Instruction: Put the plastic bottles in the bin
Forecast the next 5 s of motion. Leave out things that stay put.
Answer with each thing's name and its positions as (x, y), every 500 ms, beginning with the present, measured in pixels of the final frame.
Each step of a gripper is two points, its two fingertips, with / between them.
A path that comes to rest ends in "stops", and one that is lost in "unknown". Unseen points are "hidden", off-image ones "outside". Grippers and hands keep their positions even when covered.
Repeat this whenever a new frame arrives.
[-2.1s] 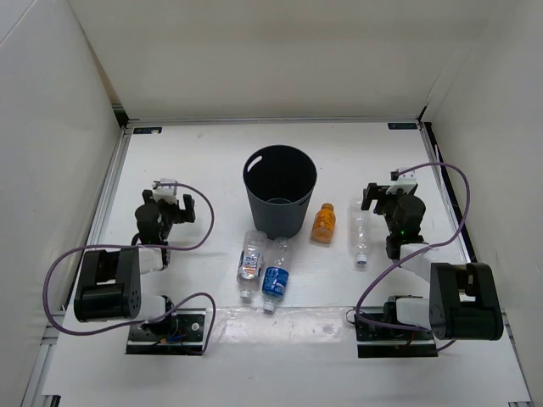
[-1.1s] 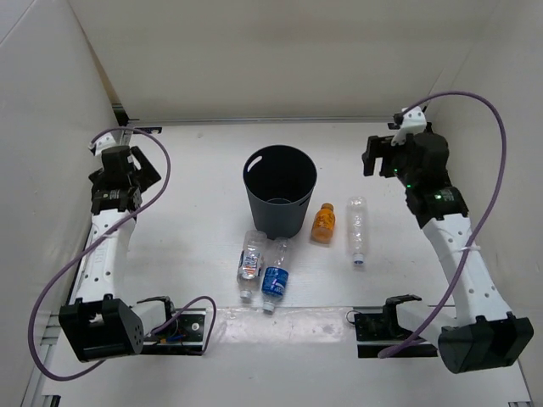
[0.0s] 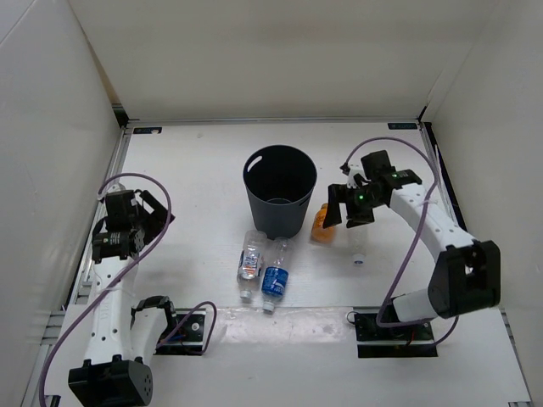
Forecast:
orange juice bottle: (323, 224) (323, 224) (324, 224) (325, 222) (330, 197) (329, 148) (305, 146) (289, 164) (293, 164) (283, 195) (278, 207)
robot's left gripper: (148, 236)/(170, 216) (147, 240)/(170, 221) (147, 240)/(170, 221) (146, 239)/(170, 221) (147, 240)/(170, 221) (149, 233)/(171, 214) (151, 229)/(173, 210) (150, 236)/(175, 219) (153, 239)/(176, 223) stops
robot's right gripper: (324, 225)/(346, 225) (317, 216)/(338, 217) (312, 214)/(334, 216) (316, 220)/(334, 221) (320, 208)/(337, 210) (324, 135)/(344, 135) (288, 159)/(303, 148) (276, 176)/(290, 162) (285, 165)/(302, 150) (301, 140)/(324, 129) (347, 167)/(373, 169)

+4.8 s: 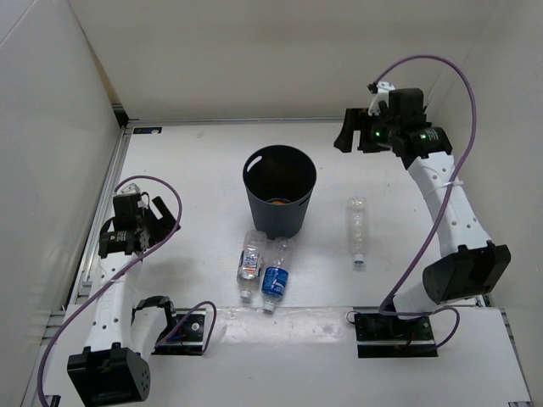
clear unlabelled bottle: (358, 231) (358, 231) (358, 231) (358, 231) (357, 231) (359, 221) (352, 196) (329, 137) (293, 127) (283, 148) (287, 186)
robot's right gripper: (335, 144)/(360, 143) (356, 198)/(381, 203) (354, 216)/(378, 222) (349, 224)/(371, 229) (348, 220)/(367, 223) (356, 209)/(363, 211) (352, 184)/(359, 186) (356, 101)/(364, 101) (288, 133)/(294, 127) (283, 145)/(292, 138) (303, 112)/(326, 101)

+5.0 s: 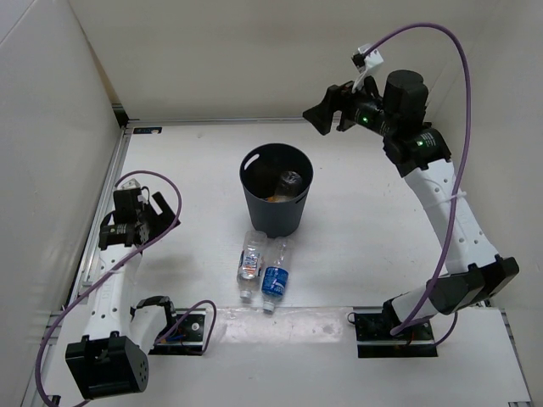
clear bottle with white label: (251, 264) (251, 264) (251, 264) (251, 264) (251, 264) (251, 264) (251, 264) (250, 269) (234, 263) (208, 197) (241, 141)
robot's left gripper: (151, 236)/(176, 221) (152, 236)/(176, 221) (152, 236)/(177, 221) (152, 238)/(177, 223) (153, 239)/(178, 224) (197, 233)/(222, 230) (230, 247)/(255, 248) (240, 252)/(266, 255) (228, 253)/(251, 255) (186, 183)/(212, 182) (222, 91)/(250, 91)
robot's right gripper: (303, 112)/(326, 101) (314, 126)/(339, 119) (317, 137)/(342, 131) (319, 137)/(344, 133) (322, 138)/(348, 136) (333, 151)/(359, 151) (343, 159)/(369, 161) (349, 162)/(375, 165) (343, 164)/(368, 166) (339, 165)/(364, 167) (353, 169)/(379, 173)

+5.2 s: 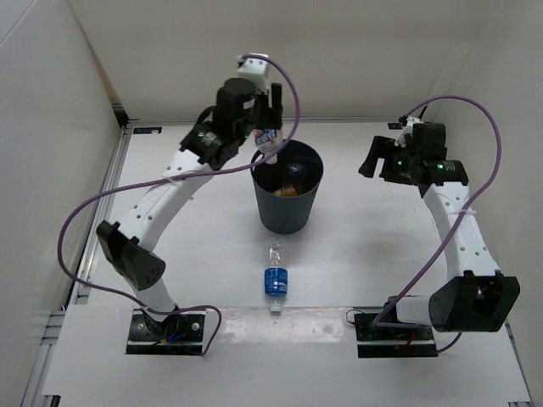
clear bottle with white label: (266, 127) (270, 175) (275, 190) (275, 190) (275, 190) (275, 190) (275, 190) hidden (274, 189) (272, 188) (271, 186)
clear bottle with blue label: (276, 276) (276, 276) (276, 276) (275, 276) (274, 276) (271, 277) (271, 250) (291, 167) (292, 130) (304, 177) (303, 181)
robot's left gripper: (254, 103)/(280, 107) (261, 120)/(292, 128) (217, 158)/(248, 167) (249, 233)/(274, 244) (272, 250)/(295, 261) (272, 264)/(288, 273) (276, 239)/(290, 252) (296, 135)/(313, 152) (289, 99)/(310, 105) (290, 118)/(317, 126) (187, 118)/(220, 116)
robot's right gripper: (361, 170)/(387, 174) (380, 183)/(406, 191) (400, 200)/(428, 207) (399, 209)/(426, 213) (396, 210)/(423, 212) (394, 210)/(422, 212) (393, 215)/(420, 217) (396, 216)/(422, 219) (398, 216)/(424, 219) stops

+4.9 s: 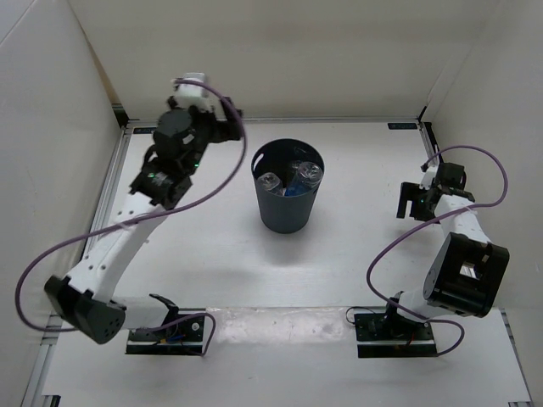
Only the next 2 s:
robot's left gripper: (207, 109)/(240, 110) (138, 206)/(169, 195) (151, 222)/(182, 219) (164, 219)/(193, 220) (158, 213)/(186, 211)
robot's right gripper: (399, 216)/(426, 220) (395, 199)/(425, 200) (397, 205)/(428, 208) (396, 209)/(427, 212) (394, 210)/(426, 208)

